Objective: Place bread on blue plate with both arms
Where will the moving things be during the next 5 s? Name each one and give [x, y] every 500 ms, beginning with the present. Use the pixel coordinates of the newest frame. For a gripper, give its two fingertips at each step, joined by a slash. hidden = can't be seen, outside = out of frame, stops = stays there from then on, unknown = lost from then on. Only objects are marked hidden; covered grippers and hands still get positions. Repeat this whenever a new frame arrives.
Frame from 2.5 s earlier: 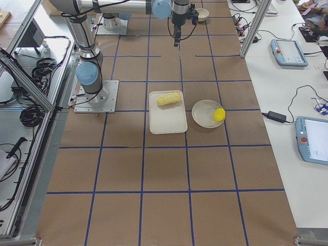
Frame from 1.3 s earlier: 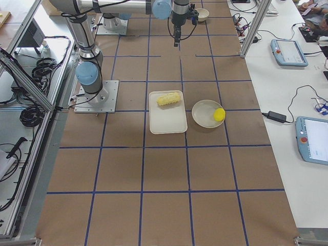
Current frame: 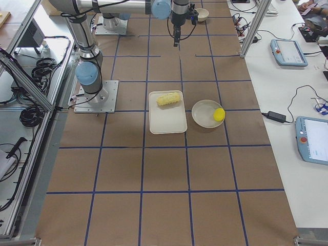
blue plate: hidden hidden hidden hidden [181, 45] [181, 47] [180, 50] stops
robot's left gripper: outside outside outside [179, 10]/[179, 10] [181, 30]/[181, 30] [180, 40]/[180, 40] [181, 34]/[181, 37] [180, 7]/[181, 13] outside/[174, 1] stops
robot's right gripper: [175, 36]/[176, 46] [175, 36]/[176, 46] [175, 37]/[176, 46] [175, 37]/[176, 46] [175, 37]/[176, 46] [175, 37]/[176, 47] [175, 37]/[176, 47] [175, 38]/[175, 48] [175, 53]/[175, 63] [171, 73]/[171, 84] [168, 86]/[169, 96]

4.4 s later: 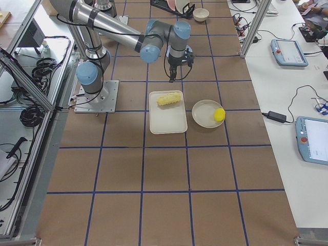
yellow bread loaf: [169, 99] [168, 100] [168, 101] [168, 102] [173, 85] [178, 67] [181, 49] [180, 48] [179, 50] [178, 51] [177, 53]
robot's right gripper: [171, 70]/[171, 81] [169, 84]/[170, 94] [166, 92]/[168, 102] [165, 102]/[166, 106] [170, 92]/[170, 94] [177, 67]/[177, 68] [179, 50]/[180, 51] [178, 47]/[178, 48] [176, 49]/[177, 51] [178, 43]/[179, 49] [187, 40]/[188, 49]

